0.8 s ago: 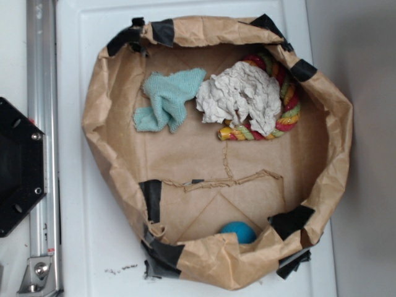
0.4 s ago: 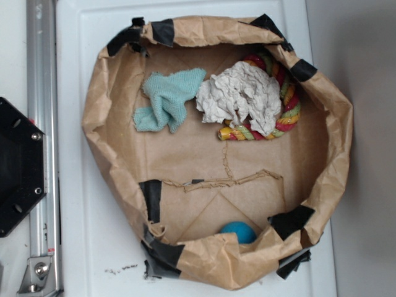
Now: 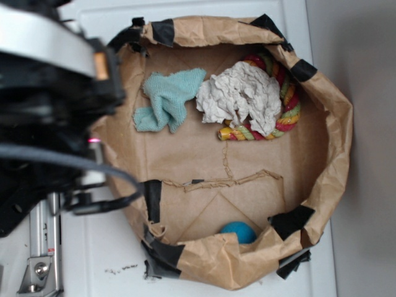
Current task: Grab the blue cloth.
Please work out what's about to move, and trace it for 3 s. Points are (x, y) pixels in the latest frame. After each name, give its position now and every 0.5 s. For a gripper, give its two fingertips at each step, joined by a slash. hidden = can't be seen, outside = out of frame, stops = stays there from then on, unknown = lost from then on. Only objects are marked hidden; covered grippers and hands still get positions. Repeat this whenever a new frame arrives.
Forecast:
light blue cloth: (168, 100) (168, 100) (168, 100) hidden hidden hidden (171, 92)
black robot gripper: (99, 87)/(94, 166) (162, 81)/(156, 147) (174, 84)/(163, 141) (172, 82)/(161, 129) (167, 84)/(160, 114) (163, 90)/(160, 106) (160, 83)/(157, 98)

